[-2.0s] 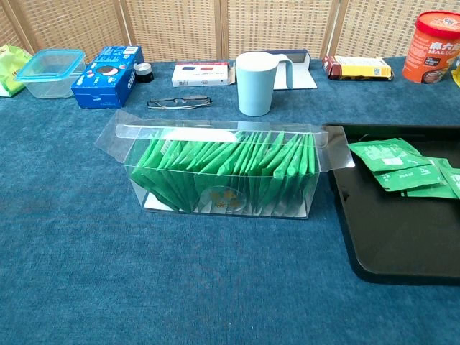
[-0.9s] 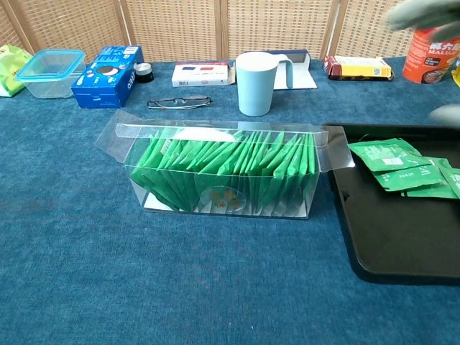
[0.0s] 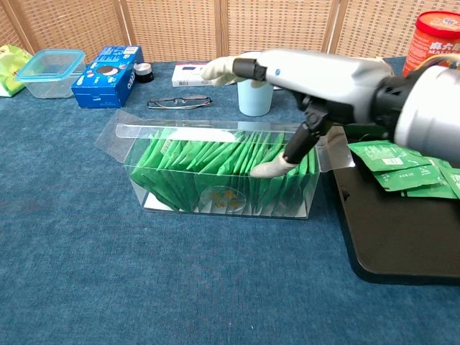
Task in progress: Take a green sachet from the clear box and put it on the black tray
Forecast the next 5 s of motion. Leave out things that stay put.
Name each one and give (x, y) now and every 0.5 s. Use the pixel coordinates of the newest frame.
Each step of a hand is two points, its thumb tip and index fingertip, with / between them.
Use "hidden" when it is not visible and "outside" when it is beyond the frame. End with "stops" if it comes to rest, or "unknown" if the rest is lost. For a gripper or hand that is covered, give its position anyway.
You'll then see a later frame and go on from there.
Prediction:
clear plastic box with hinged lid: (224, 170) (224, 167) (224, 158) (225, 155) (234, 152) (238, 154) stops
green sachet: (267, 167) (267, 167) (267, 167) (270, 166) (281, 161) stops
five-fingered robot hand: (252, 172)/(202, 74) (244, 134)/(209, 77) (267, 86)/(236, 59) (272, 73)/(263, 89) (276, 63)/(268, 79) (283, 69)/(262, 65) (287, 79)/(266, 61) (281, 95)/(253, 52) (279, 126)/(243, 78) (284, 145)/(244, 107) (280, 152)/(244, 123)

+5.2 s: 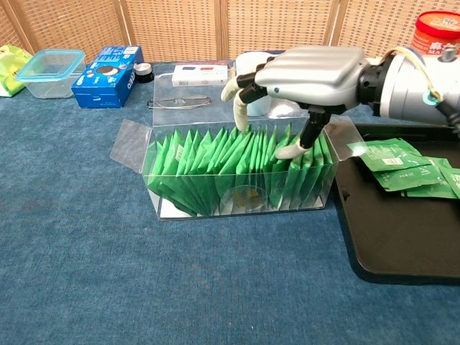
green sachet: (279, 162) (277, 162) (276, 162) (270, 150) (267, 142) (265, 140) (265, 133) (285, 103) (345, 74) (410, 103) (431, 189)
five-fingered robot hand: (277, 155)/(243, 130) (272, 158)/(235, 131) (269, 159)/(232, 131) (260, 142)/(232, 126) (255, 133)/(238, 126) (254, 132)/(247, 128) (255, 123)/(253, 119) (282, 87)/(280, 82) (354, 55)/(351, 49) (429, 51)/(418, 41) (459, 65)/(436, 47)

